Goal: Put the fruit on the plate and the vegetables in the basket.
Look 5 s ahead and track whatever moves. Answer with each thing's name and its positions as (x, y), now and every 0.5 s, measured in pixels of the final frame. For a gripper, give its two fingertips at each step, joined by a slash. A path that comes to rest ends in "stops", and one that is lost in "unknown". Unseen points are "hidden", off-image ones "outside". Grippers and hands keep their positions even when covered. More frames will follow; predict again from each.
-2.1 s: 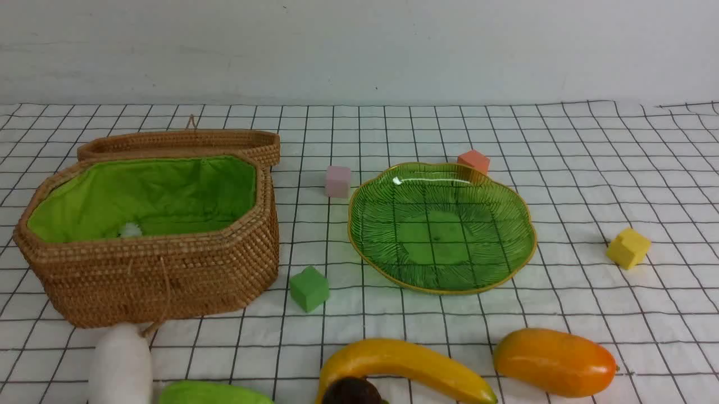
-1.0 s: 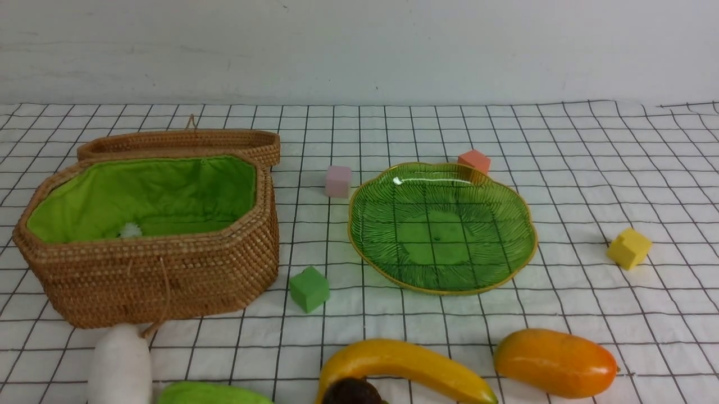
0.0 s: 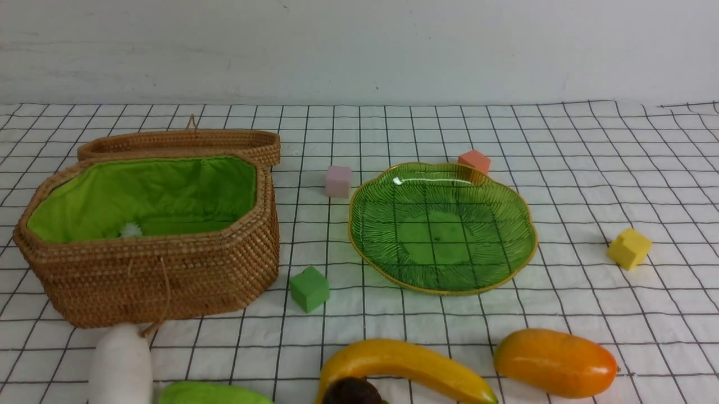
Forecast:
white radish with green leaves: (120, 376) (120, 376) (120, 376) (70, 328) (135, 138) (164, 233) hidden hidden hidden hidden (169, 231)
light green gourd: (216, 398) (216, 398) (216, 398) (216, 398) (216, 398) (216, 398) (216, 398) (216, 398) (216, 402) (179, 316) (121, 173)
robot's left gripper: outside (38, 355)/(85, 339) (98, 403)/(157, 385) (42, 330)/(107, 305) (119, 159)/(151, 115) (89, 157)/(152, 120) (191, 364)/outside (234, 349)/outside (219, 396)/outside (155, 259)/(164, 304) (106, 147)/(132, 185)

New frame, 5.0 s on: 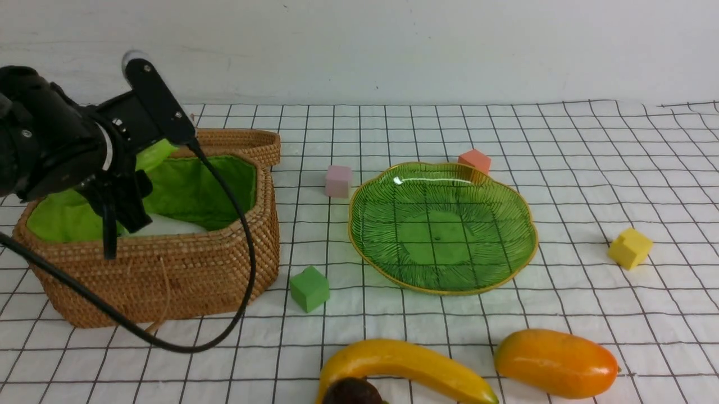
light green gourd: (121, 173) (111, 214) (109, 222) stops
robot's left gripper: (106, 147)/(132, 185) (61, 155)/(114, 198) outside (88, 332)/(88, 332) (59, 305)/(59, 305) outside outside stops
robot's right gripper: outside outside outside outside outside outside outside outside outside outside (623, 402)/(643, 381)

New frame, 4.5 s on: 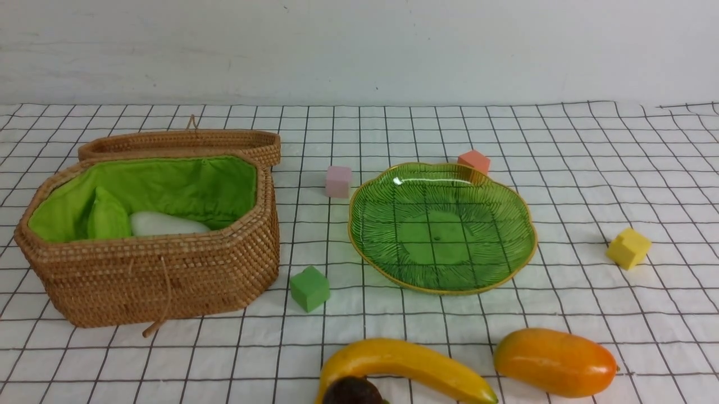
orange carrot with green leaves: hidden hidden hidden hidden (174, 95) (163, 187) (138, 227) (133, 235) stops
dark purple round fruit: (353, 401) (353, 401) (353, 401) (355, 398) (355, 398) (355, 398) (355, 398) (351, 399) (345, 385) (383, 336) (451, 269)
robot's right gripper: outside (623, 402)/(643, 381) outside outside (178, 135)/(198, 111) (152, 194)/(181, 165) (297, 165)/(329, 117) outside/(364, 379) outside/(367, 397) (397, 211)/(437, 187) (446, 240)/(486, 231)

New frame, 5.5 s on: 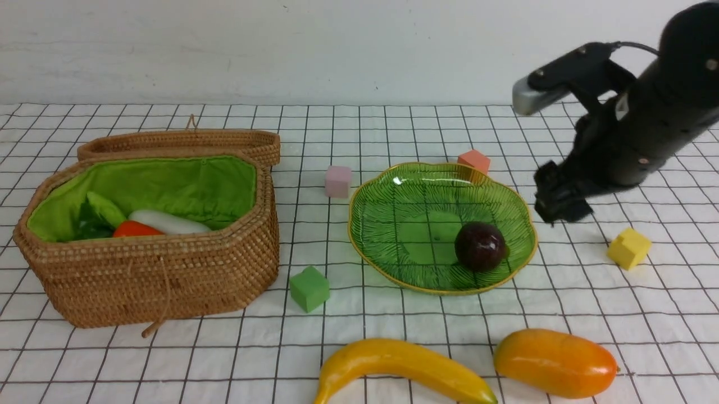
orange mango: (555, 362) (545, 311) (529, 226) (461, 177) (458, 190) (454, 202) (449, 202) (455, 192) (454, 199) (460, 196) (463, 195)
yellow banana: (404, 367) (404, 367) (404, 367) (404, 367) (404, 367) (404, 367) (404, 367) (407, 370) (426, 141) (411, 184) (401, 218)
robot's right gripper: (539, 213)/(587, 181) (546, 396)/(566, 349) (518, 280)/(540, 238) (441, 197)/(474, 173) (448, 193)/(489, 170) (483, 126)/(525, 99) (411, 376)/(420, 326) (419, 388)/(423, 361) (418, 166)/(441, 167) (405, 201)/(450, 202) (592, 133)/(612, 129)

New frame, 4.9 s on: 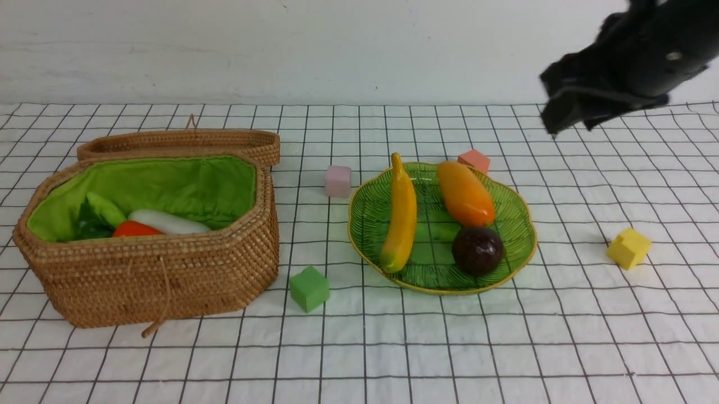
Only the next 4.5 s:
orange mango: (465, 194) (455, 197) stops
robot's right gripper: (544, 123)/(578, 117) (689, 308)/(689, 308) outside outside outside outside stops

